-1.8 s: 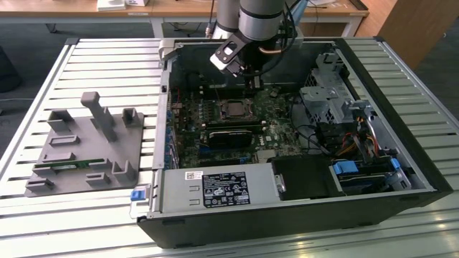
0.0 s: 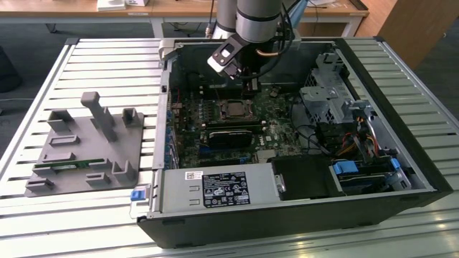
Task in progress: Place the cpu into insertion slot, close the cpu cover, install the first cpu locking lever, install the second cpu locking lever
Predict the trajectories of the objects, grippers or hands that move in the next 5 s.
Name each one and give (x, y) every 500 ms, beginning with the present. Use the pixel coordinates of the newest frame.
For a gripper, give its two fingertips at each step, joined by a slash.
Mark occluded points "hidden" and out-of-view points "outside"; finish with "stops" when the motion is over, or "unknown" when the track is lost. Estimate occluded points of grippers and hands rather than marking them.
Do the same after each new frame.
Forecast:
metal cpu locking lever: (247, 108) (246, 108) (246, 108) (245, 108) (244, 110) (242, 111) (241, 112) stops
gripper: (246, 103)/(246, 103) (246, 104)/(246, 104) (245, 105)/(245, 105) (242, 105)/(242, 105) (241, 106)/(241, 106) (240, 108)/(240, 108) (237, 110)/(237, 109) (234, 110)/(234, 110) stops

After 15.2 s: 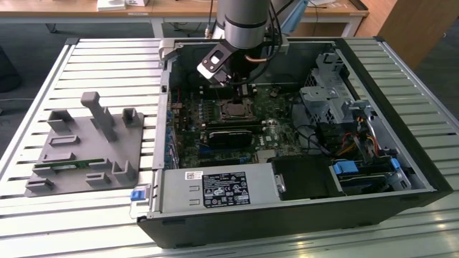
gripper: (237, 107)/(237, 107) (237, 105)/(237, 105) (238, 100)/(238, 100) (238, 95)/(238, 95) (239, 91)/(239, 90) stops

